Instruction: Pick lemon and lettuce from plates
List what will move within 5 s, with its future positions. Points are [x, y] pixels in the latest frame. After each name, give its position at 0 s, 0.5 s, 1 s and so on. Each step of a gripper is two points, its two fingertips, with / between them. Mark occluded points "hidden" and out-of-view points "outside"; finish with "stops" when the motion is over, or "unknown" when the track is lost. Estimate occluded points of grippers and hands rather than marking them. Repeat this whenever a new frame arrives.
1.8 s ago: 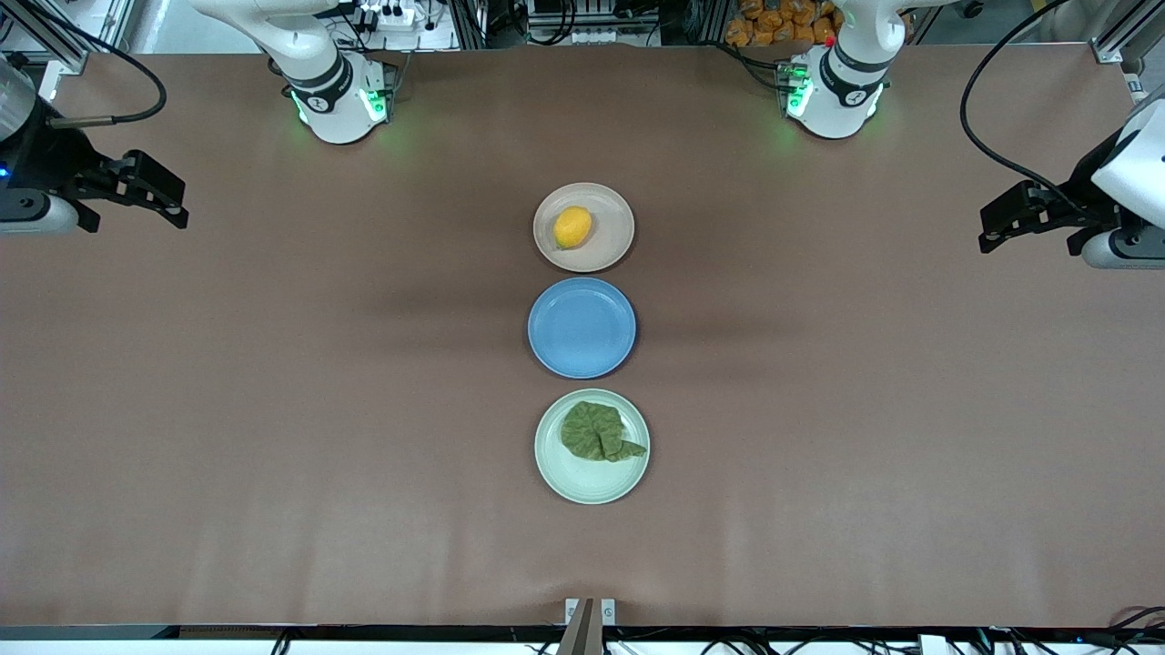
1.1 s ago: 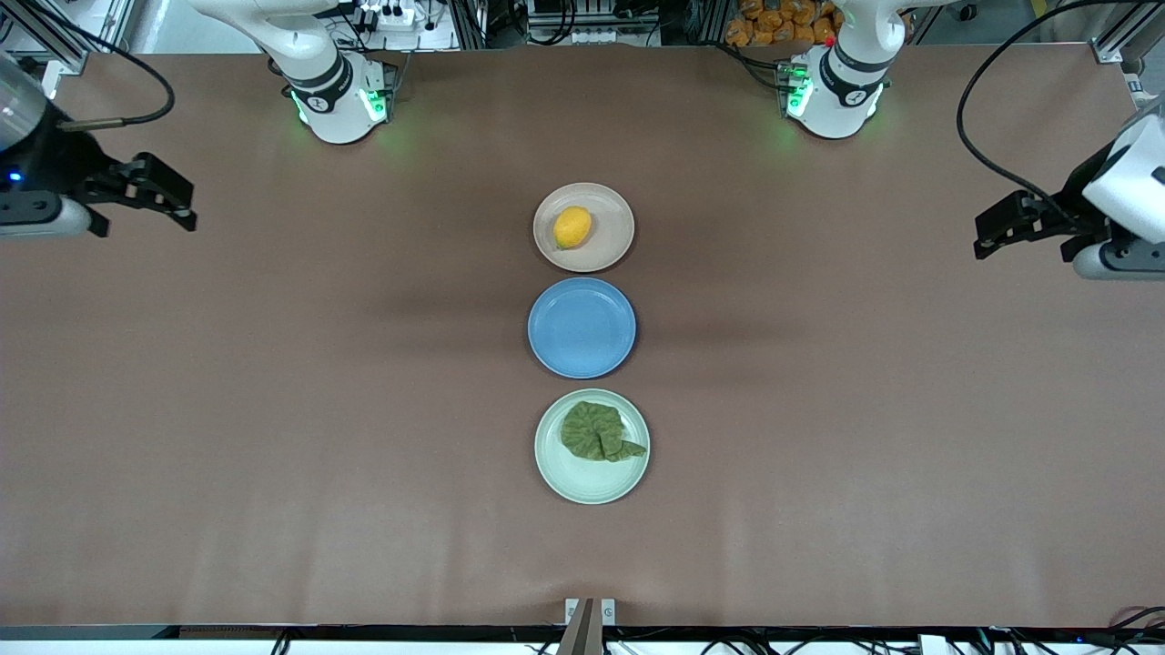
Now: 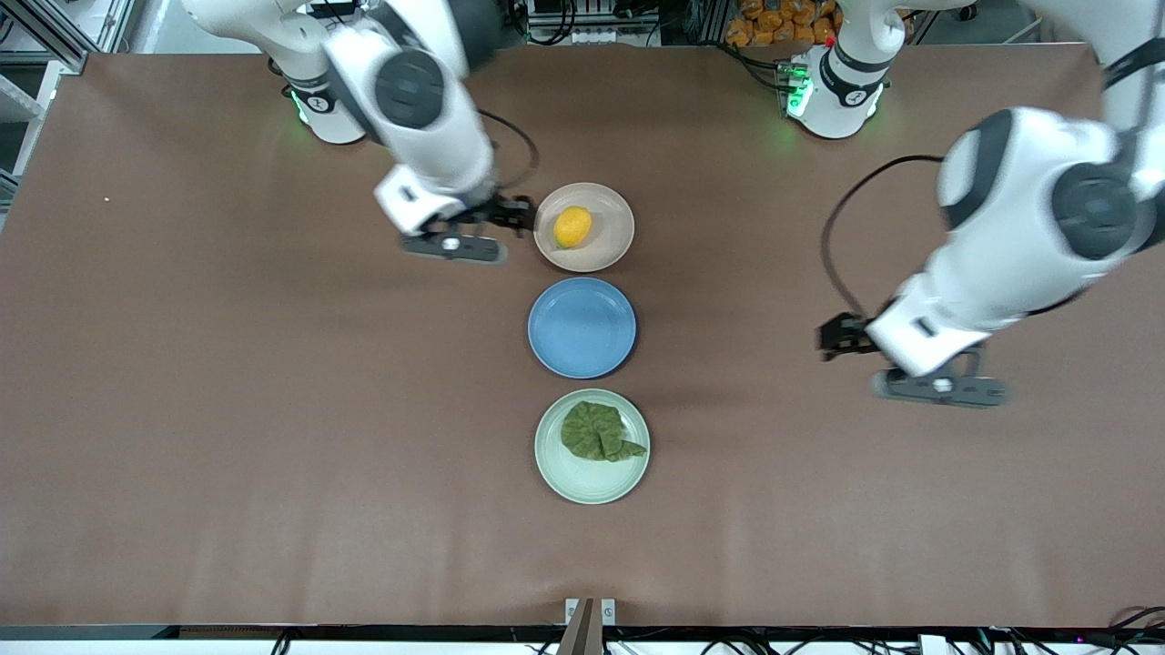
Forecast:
yellow lemon: [572, 227] [572, 227] [572, 227] [572, 227] [572, 227] [574, 226] [569, 229] [514, 263] [419, 310] [344, 340] [331, 347]
robot's left gripper: [828, 356]/[895, 363] [725, 391]/[785, 393] [663, 425]/[721, 433] [625, 443]/[678, 456] [588, 436]/[636, 455] [592, 438]/[638, 461] [580, 435]/[625, 458] [579, 431]/[621, 453] [582, 433]/[620, 453] [592, 442]/[612, 452] [605, 451]/[609, 453]
robot's right gripper: [457, 224]/[516, 231] [537, 229]/[585, 242] [550, 220]/[594, 235] [554, 220]/[596, 235] [555, 220]/[591, 232] [562, 220]/[590, 229] [561, 221]/[591, 229] [501, 259]/[534, 264] [390, 315]/[425, 316] [313, 341]/[346, 343] [312, 348]/[343, 353]

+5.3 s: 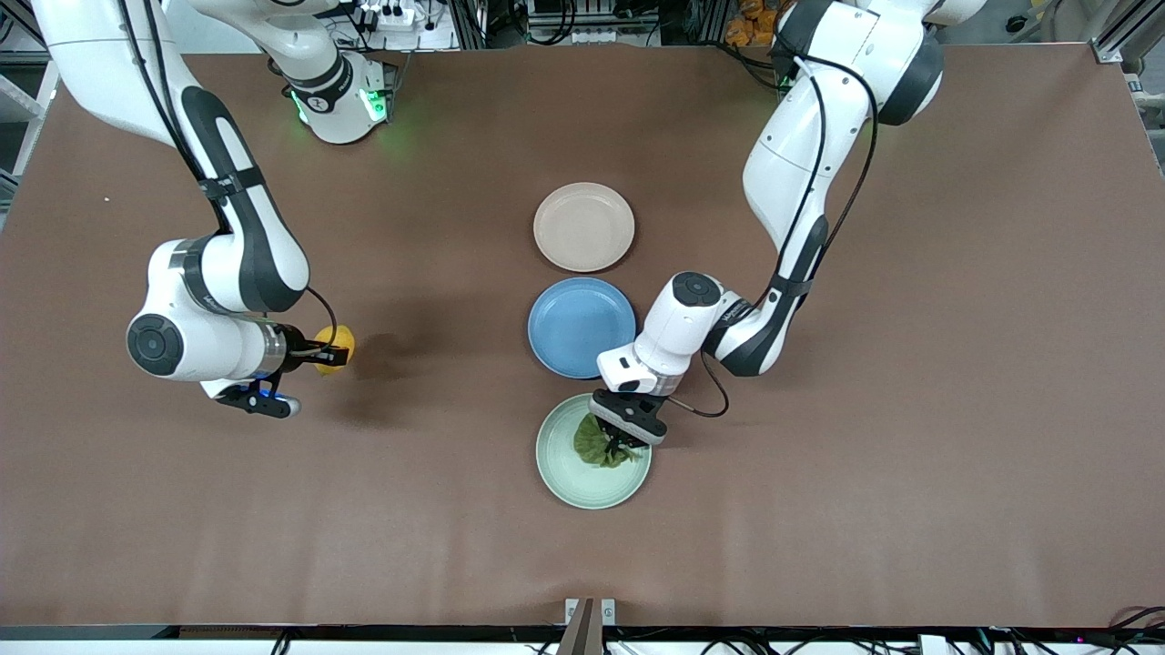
green lettuce leaf: [606, 440] [647, 432] [689, 423] [746, 412] [831, 395] stops
robot's left gripper: [607, 451]/[608, 452] [611, 434]/[612, 435] [638, 419]/[639, 419] [752, 423]/[753, 423] [852, 408]/[854, 408] [827, 395]/[847, 397] [824, 404]/[876, 410] [898, 386]/[964, 392] [961, 302]/[1039, 302] [981, 256]/[1062, 254] [986, 250]/[1068, 248]
robot's right gripper: [313, 347]/[343, 354] [316, 343]/[345, 351] [301, 341]/[337, 352] [239, 352]/[293, 358] [163, 351]/[228, 348] [109, 306]/[186, 301] [78, 279]/[159, 277] [76, 277]/[160, 272] [79, 271]/[162, 269] [91, 264]/[171, 264] [105, 248]/[183, 248]

